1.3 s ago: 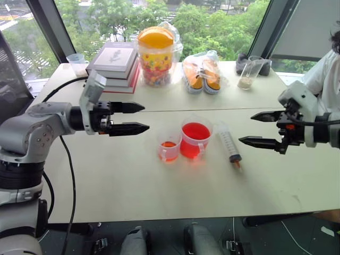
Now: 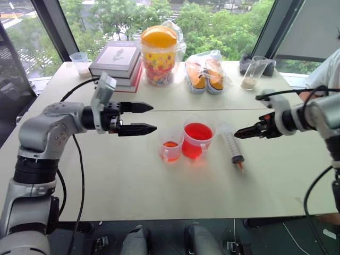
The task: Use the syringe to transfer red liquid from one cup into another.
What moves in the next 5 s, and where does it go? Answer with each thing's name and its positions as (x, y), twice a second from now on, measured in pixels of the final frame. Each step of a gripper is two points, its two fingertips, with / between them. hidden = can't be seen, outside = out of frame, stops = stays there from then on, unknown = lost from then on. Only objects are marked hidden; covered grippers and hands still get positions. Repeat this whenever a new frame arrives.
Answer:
clear plastic syringe: (232, 145) (235, 145) (238, 145) (241, 88) (220, 82) (205, 105) (203, 108) (200, 110) (201, 110) (203, 110) (205, 106)
left gripper: (154, 108)/(157, 128) (152, 109)/(157, 129) (150, 110)/(155, 130) (151, 105)/(156, 124) (162, 98)/(166, 117) (186, 82)/(189, 104) (201, 83)/(206, 106) (208, 91)/(210, 98) (210, 92)/(211, 94) (212, 90)/(212, 92) (200, 87)/(201, 97)
right gripper: (234, 135)/(237, 131) (228, 138)/(233, 132) (224, 140)/(230, 133) (228, 82)/(241, 75) (209, 77)/(226, 71) (194, 101)/(210, 94) (194, 107)/(209, 99) (189, 109)/(205, 102) (190, 111)/(206, 104) (192, 112)/(208, 106) (194, 108)/(210, 101)

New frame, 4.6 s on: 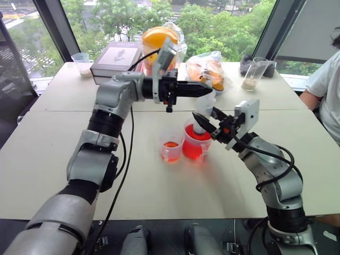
clear plastic syringe: (203, 110) (206, 105) (204, 87) (185, 81) (179, 104) (178, 113) (175, 115) (172, 116) (172, 107) (203, 106) (241, 107)
left gripper: (212, 89)/(213, 91) (197, 87)/(198, 98) (171, 80)/(174, 97) (150, 75)/(154, 90) (161, 68)/(166, 84) (179, 71)/(182, 81) (183, 80)/(184, 83) (178, 84)/(179, 87) (162, 73)/(165, 89) (156, 83)/(160, 101) (154, 98)/(158, 115)
right gripper: (192, 112)/(208, 106) (194, 107)/(210, 100) (191, 90)/(208, 82) (171, 86)/(189, 78) (166, 107)/(182, 98) (167, 114)/(181, 105) (164, 115)/(178, 106) (160, 115)/(175, 105) (161, 105)/(176, 96) (192, 102)/(203, 95) (231, 101)/(236, 96)

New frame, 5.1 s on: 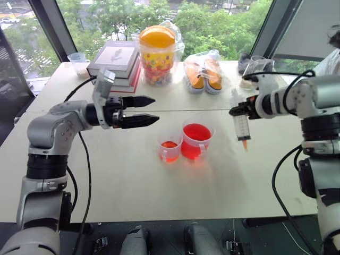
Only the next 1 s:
clear plastic syringe: (240, 118) (239, 147) (237, 147)
left gripper: (156, 100)/(160, 118) (156, 104)/(160, 123) (155, 108)/(158, 127)
right gripper: (229, 113)/(235, 107) (226, 140)/(233, 131) (232, 130)/(237, 125)

